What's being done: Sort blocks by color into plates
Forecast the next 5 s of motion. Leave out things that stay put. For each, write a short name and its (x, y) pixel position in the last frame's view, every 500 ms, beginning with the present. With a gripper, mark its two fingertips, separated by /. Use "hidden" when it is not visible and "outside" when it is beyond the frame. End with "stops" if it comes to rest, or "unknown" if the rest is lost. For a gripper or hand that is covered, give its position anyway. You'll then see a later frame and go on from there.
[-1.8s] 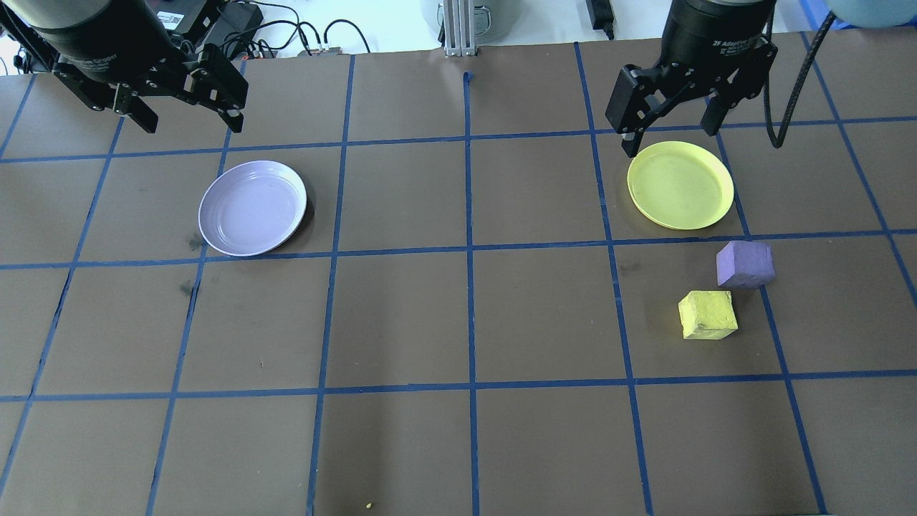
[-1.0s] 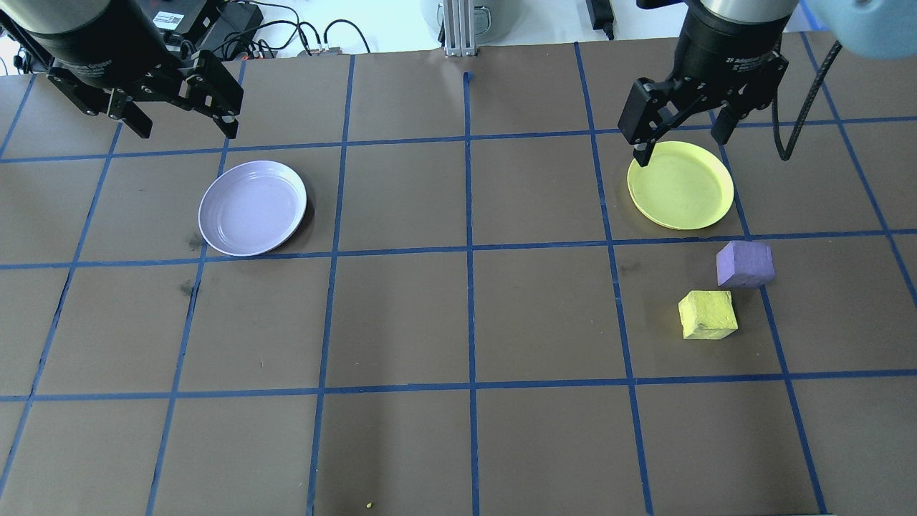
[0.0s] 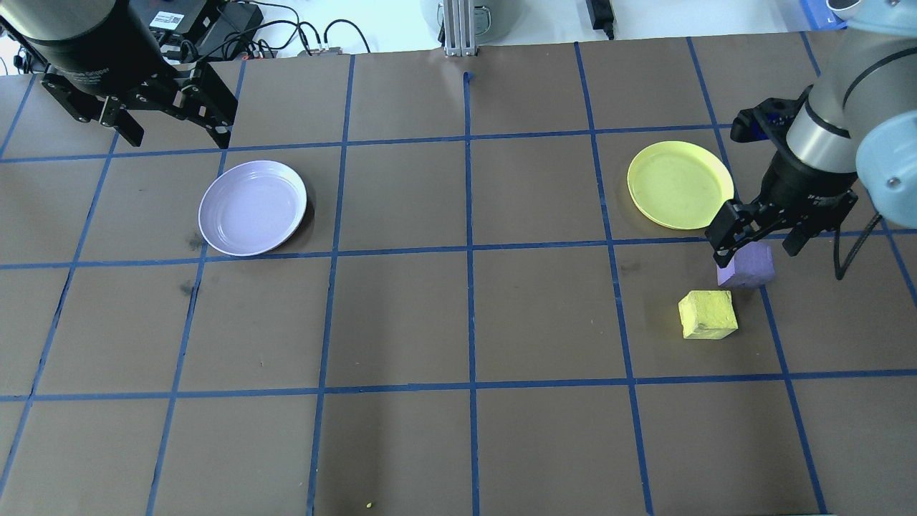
yellow block: (708, 314) (708, 314) (709, 314) (702, 280) (698, 220) (688, 183) (673, 184) stops
right gripper: (721, 264)/(791, 252) (696, 303)/(760, 293) (689, 332)/(740, 324) (693, 294)/(733, 285) (690, 231)/(727, 224) (680, 189)/(719, 183) (668, 183)/(717, 177) (695, 200)/(750, 192) (732, 240)/(785, 234) (732, 261)/(785, 259) (731, 259)/(782, 258)

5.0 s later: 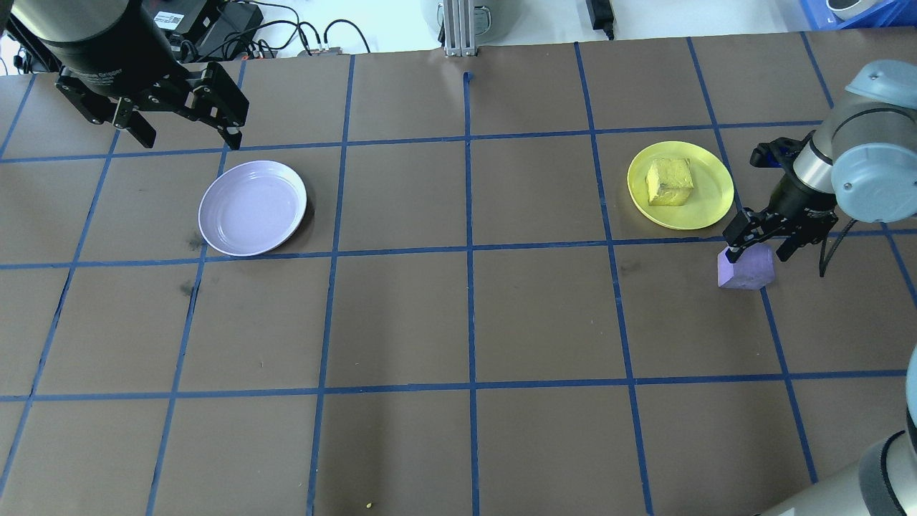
purple block: (745, 264) (745, 264) (747, 261) (716, 257) (573, 269) (462, 280) (405, 288) stops
left gripper: (149, 145)/(235, 146) (146, 146)/(233, 148) (146, 147)/(233, 150) (146, 148)/(234, 151) (145, 148)/(232, 151) (146, 150)/(233, 153) (143, 152)/(231, 155) (132, 152)/(222, 155) (138, 161)/(227, 161) (191, 179)/(275, 175) (254, 202)/(330, 197)
right gripper: (731, 259)/(782, 258) (726, 266)/(778, 265) (728, 267)/(778, 262) (696, 263)/(746, 255) (551, 271)/(598, 266) (439, 281)/(485, 277) (382, 291)/(431, 286) (392, 280)/(445, 274) (448, 242)/(511, 234) (565, 193)/(645, 186) (633, 192)/(724, 184)

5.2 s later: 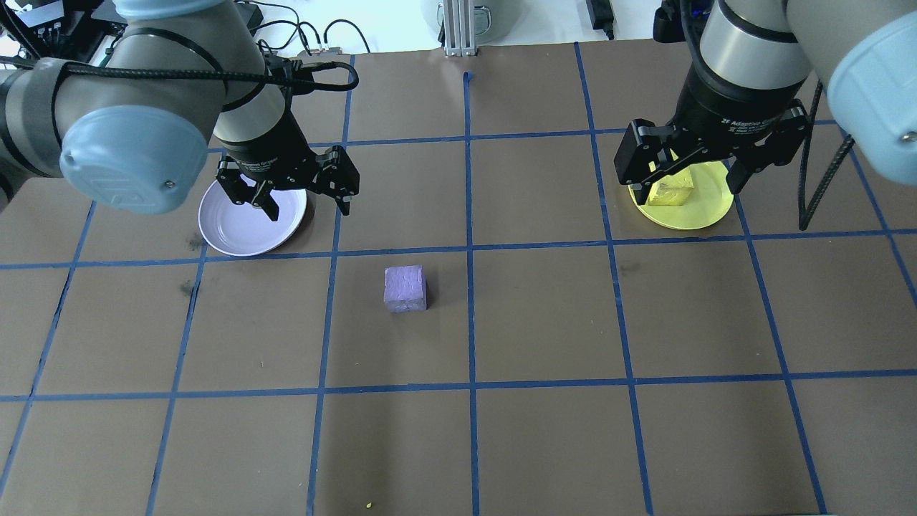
purple block: (405, 288) (405, 288) (405, 288) (405, 288) (405, 288) (405, 288) (389, 276) (364, 256) (293, 207) (239, 181) (235, 185)
left gripper: (274, 218)/(345, 214) (299, 228)/(365, 224) (341, 238)/(402, 236) (364, 262)/(423, 261) (377, 277)/(434, 278) (378, 279)/(434, 282) (363, 269)/(415, 273) (339, 250)/(386, 255) (267, 199)/(314, 207) (212, 171)/(257, 182) (209, 176)/(251, 186)

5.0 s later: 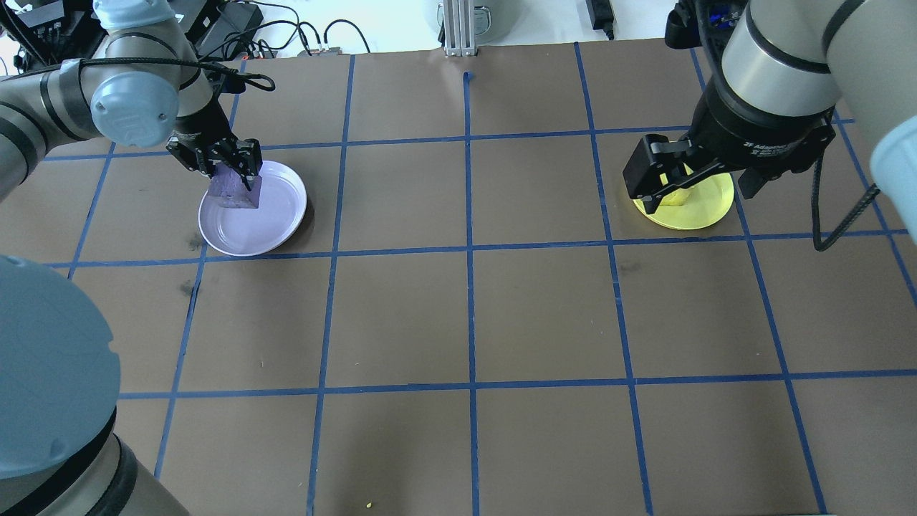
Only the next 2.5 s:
purple block: (235, 185) (262, 189) (271, 193) stops
left gripper: (209, 176)/(251, 186) (210, 181)/(263, 184) (176, 148)/(237, 153) (142, 135)/(211, 139) (120, 134)/(195, 135) (79, 127)/(167, 127)
right gripper: (651, 212)/(748, 196) (652, 215)/(751, 201) (650, 213)/(749, 199) (649, 209)/(747, 195) (644, 205)/(740, 191) (631, 193)/(723, 180)

